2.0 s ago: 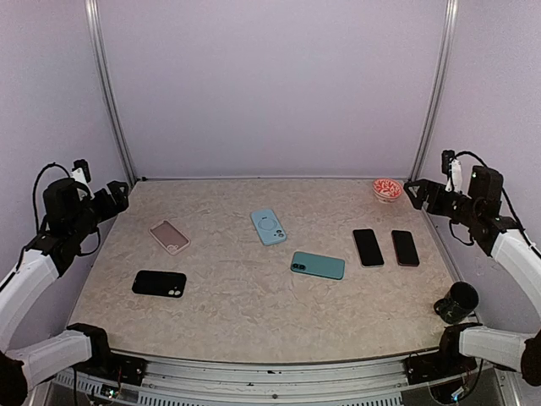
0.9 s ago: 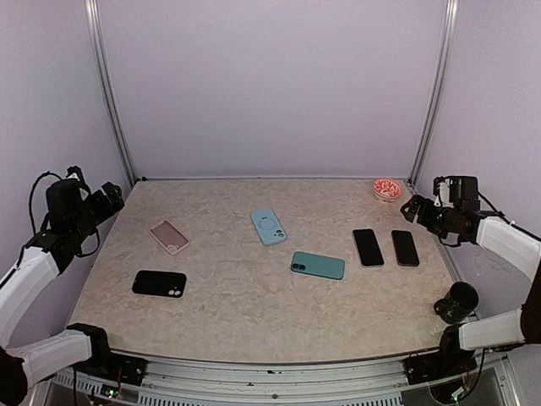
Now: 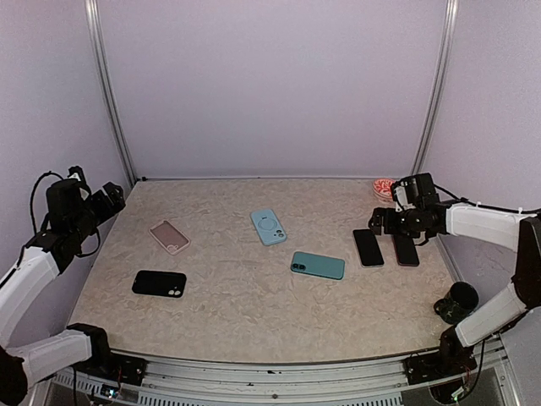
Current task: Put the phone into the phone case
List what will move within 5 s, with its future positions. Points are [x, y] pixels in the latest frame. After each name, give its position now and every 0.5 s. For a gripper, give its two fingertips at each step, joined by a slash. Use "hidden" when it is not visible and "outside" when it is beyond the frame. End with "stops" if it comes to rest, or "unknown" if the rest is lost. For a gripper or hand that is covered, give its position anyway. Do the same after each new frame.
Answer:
robot's right gripper: [370, 224]/[398, 227] [361, 231]/[390, 231] [351, 240]/[380, 236] [336, 240]/[364, 233] [300, 233]/[328, 221] [267, 229]/[295, 217] [263, 243]/[290, 230] [262, 244]/[289, 232] [262, 245]/[290, 235] [263, 242]/[287, 234] [266, 243]/[288, 235]

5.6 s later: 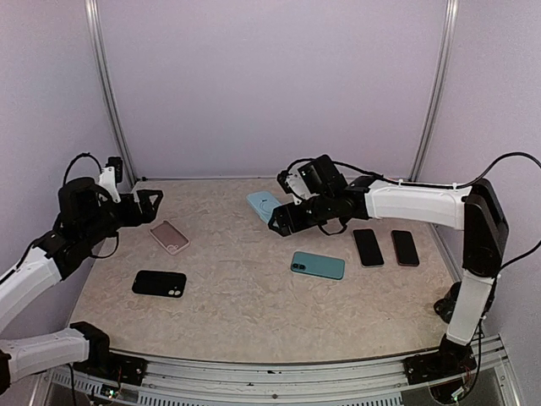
light blue phone case: [268, 210] [281, 234] [293, 258] [292, 256] [290, 252] [289, 250] [289, 249] [288, 247] [290, 260] [290, 251] [289, 251]
robot's left gripper: [134, 196]/[161, 193] [204, 208]/[233, 245] [237, 217]/[250, 259] [257, 225]/[277, 267] [257, 246]/[281, 280] [265, 250]/[286, 275] [271, 251]/[284, 264] [274, 251]/[280, 257] [275, 249]/[279, 253] [265, 237]/[276, 243] [264, 240]/[277, 245]
robot's right gripper: [271, 226]/[293, 219] [286, 245]/[306, 237] [301, 249]/[319, 241] [298, 252]/[317, 245] [296, 236]/[316, 231] [294, 234]/[314, 230] [293, 232]/[313, 229] [292, 231]/[311, 229] [289, 229]/[313, 226] [293, 226]/[320, 222] [294, 237]/[318, 236]

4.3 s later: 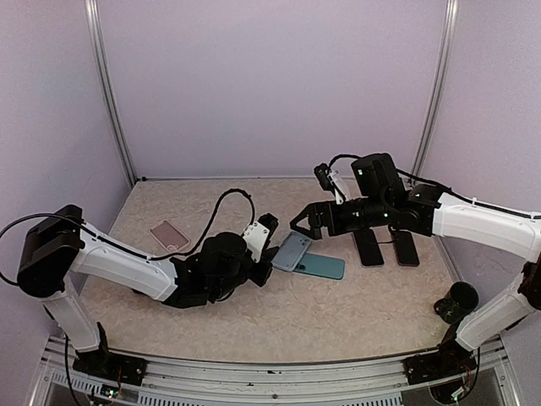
robot's left gripper: [269, 243]/[277, 249] [268, 235]/[280, 239] [244, 247]/[263, 253] [223, 242]/[253, 248] [217, 238]/[248, 244] [211, 236]/[244, 241] [226, 226]/[256, 229] [252, 225]/[279, 226] [265, 222]/[285, 233] [268, 230]/[282, 241] [271, 235]/[279, 241]
robot's right gripper: [292, 225]/[318, 221] [295, 236]/[321, 234] [293, 243]/[314, 242] [294, 247]/[310, 246] [290, 240]/[299, 239] [294, 242]/[305, 242] [297, 243]/[307, 242] [302, 225]/[317, 223] [320, 224]/[336, 223] [328, 214]/[345, 213] [325, 219]/[350, 217]

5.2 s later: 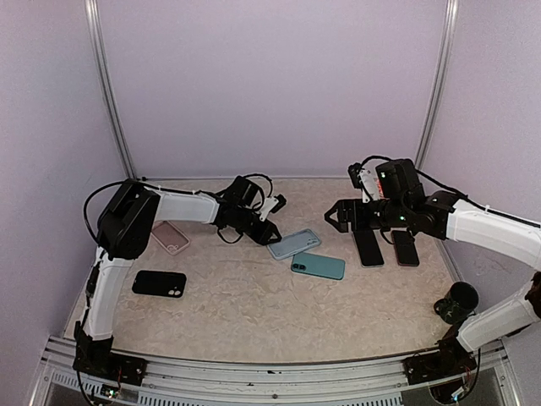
light blue phone case: [293, 244] [293, 244] [291, 234] [265, 210] [241, 205] [243, 214] [244, 223] [245, 229] hidden hidden hidden
robot's left gripper: [273, 235]/[280, 240] [275, 240]/[277, 241] [273, 236]/[273, 236] [247, 212]/[248, 212] [225, 220]/[226, 220] [231, 244]/[236, 241] [237, 244]/[249, 237] [246, 233]/[274, 219] [240, 244]/[272, 238] [256, 247]/[288, 244] [258, 248]/[289, 245]
robot's right gripper: [326, 216]/[351, 215] [326, 216]/[351, 214] [326, 216]/[351, 214] [327, 221]/[352, 219] [327, 226]/[353, 223] [327, 226]/[352, 224] [326, 229]/[354, 226] [329, 241]/[358, 236] [325, 261]/[353, 253] [322, 272]/[349, 268] [318, 272]/[343, 270]

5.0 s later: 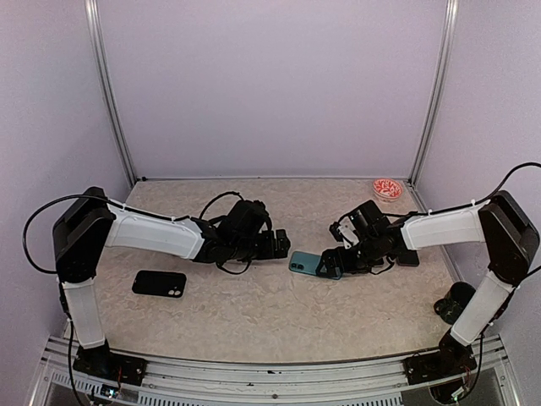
teal phone: [315, 265] [306, 261] [286, 258] [286, 258] [286, 258] [286, 258] [286, 258] [287, 259] [287, 260] [285, 257] [283, 254]
robot's left gripper: [257, 248]/[289, 245] [250, 238]/[282, 234] [223, 226]/[255, 220] [219, 220]/[251, 218] [215, 214]/[247, 213] [214, 215]/[244, 213] [217, 217]/[246, 214] [219, 234]/[248, 231] [223, 236]/[253, 234] [228, 246]/[258, 244] [239, 250]/[265, 244]
robot's right gripper: [318, 272]/[343, 270] [308, 269]/[334, 267] [290, 277]/[315, 269] [292, 258]/[314, 239] [291, 270]/[310, 250] [289, 271]/[305, 250] [289, 271]/[302, 251] [291, 272]/[303, 254] [292, 272]/[303, 256] [290, 268]/[301, 253] [289, 266]/[300, 250]

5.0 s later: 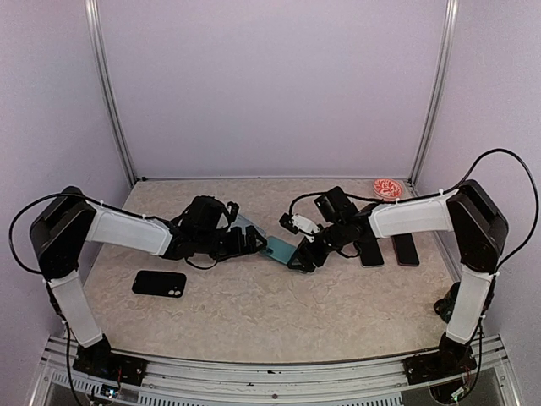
teal phone: [283, 254] [282, 254] [282, 255] [281, 255] [283, 254] [283, 254] [277, 251] [269, 239] [269, 231] stops
robot's left gripper: [240, 250]/[265, 243] [253, 251]/[271, 237] [261, 255]/[273, 238] [266, 249]/[273, 236] [268, 246]/[271, 240] [268, 246]/[269, 244] [261, 245]/[262, 242] [255, 231]/[257, 228] [253, 228]/[254, 225] stops
robot's right gripper: [289, 265]/[300, 249] [290, 267]/[300, 252] [289, 267]/[299, 251] [288, 268]/[297, 252] [288, 268]/[297, 252] [288, 268]/[297, 251] [281, 269]/[294, 242] [285, 262]/[297, 238] [282, 252]/[291, 235] [284, 246]/[287, 240] [285, 245]/[287, 242]

